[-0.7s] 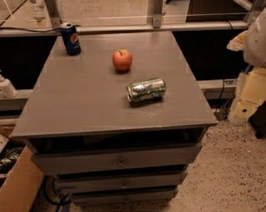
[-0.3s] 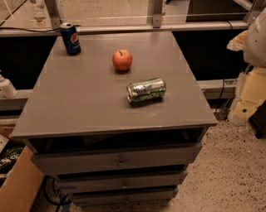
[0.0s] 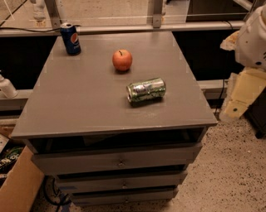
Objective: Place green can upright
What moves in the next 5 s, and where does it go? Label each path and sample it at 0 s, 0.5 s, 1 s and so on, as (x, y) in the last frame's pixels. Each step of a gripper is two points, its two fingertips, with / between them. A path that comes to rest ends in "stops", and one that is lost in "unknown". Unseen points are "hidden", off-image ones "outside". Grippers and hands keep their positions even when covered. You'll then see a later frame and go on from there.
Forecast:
green can: (146, 90) (146, 90) (146, 90) (146, 90) (146, 90) (146, 90) (146, 90) (146, 89) (145, 87) (144, 82) (142, 75)
robot gripper: (227, 120)/(221, 47) (203, 116)/(200, 46) (182, 112)/(181, 47) (167, 109)/(166, 49) (158, 108)/(158, 51) (153, 110)/(149, 56) (149, 113)/(141, 63) (142, 107)/(136, 75) (138, 102)/(134, 77) (137, 95)/(133, 72) (133, 85)/(130, 65)

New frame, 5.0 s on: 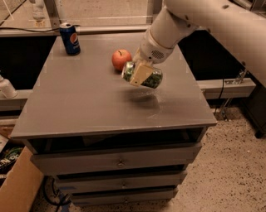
green can: (142, 75) (144, 72) (153, 68) (162, 66) (164, 71) (166, 74) (167, 75) (169, 76) (174, 76) (178, 76) (178, 76)
robot gripper: (133, 85)/(130, 65) (134, 79)/(134, 60) (142, 72)/(145, 54) (151, 69)/(158, 52) (154, 71)/(163, 57) (156, 73)/(165, 61) (158, 74)/(168, 62) (160, 75)/(170, 63) (165, 77)/(175, 64) (172, 82)/(181, 62) (177, 93)/(186, 55)

